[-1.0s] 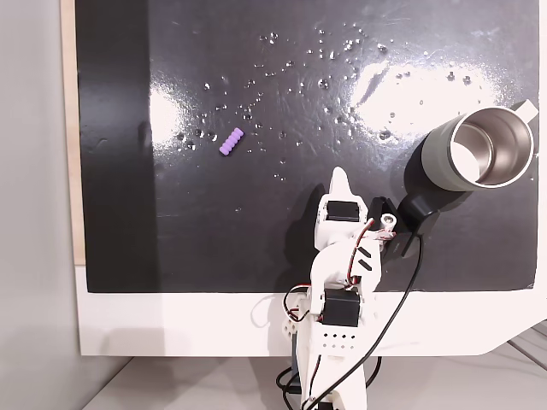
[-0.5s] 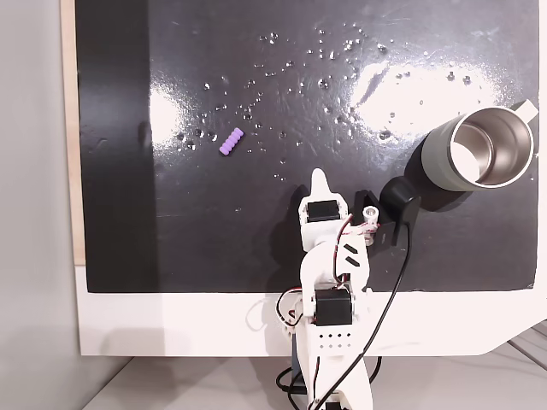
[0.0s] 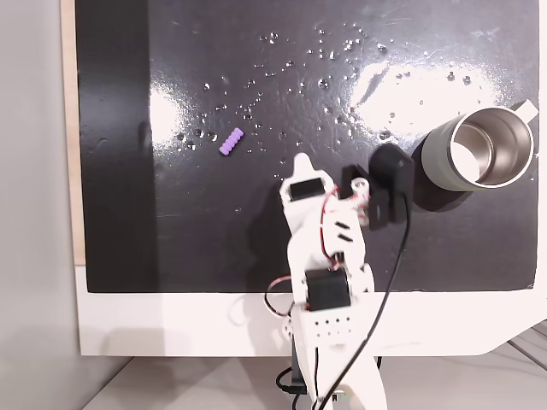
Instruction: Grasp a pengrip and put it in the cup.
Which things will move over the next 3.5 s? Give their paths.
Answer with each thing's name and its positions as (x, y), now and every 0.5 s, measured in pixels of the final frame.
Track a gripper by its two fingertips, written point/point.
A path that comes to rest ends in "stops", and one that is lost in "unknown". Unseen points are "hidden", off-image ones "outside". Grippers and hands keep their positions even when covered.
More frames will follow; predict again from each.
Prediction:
purple pen grip: (231, 142) (231, 142) hidden hidden hidden hidden hidden (484, 122)
white robot gripper: (302, 154)/(303, 160) (259, 137)/(264, 155) (229, 134)/(239, 152) (228, 138)/(234, 147) (234, 137)/(239, 144) (325, 130)/(326, 138) (415, 124)/(412, 132) (487, 119)/(481, 126)

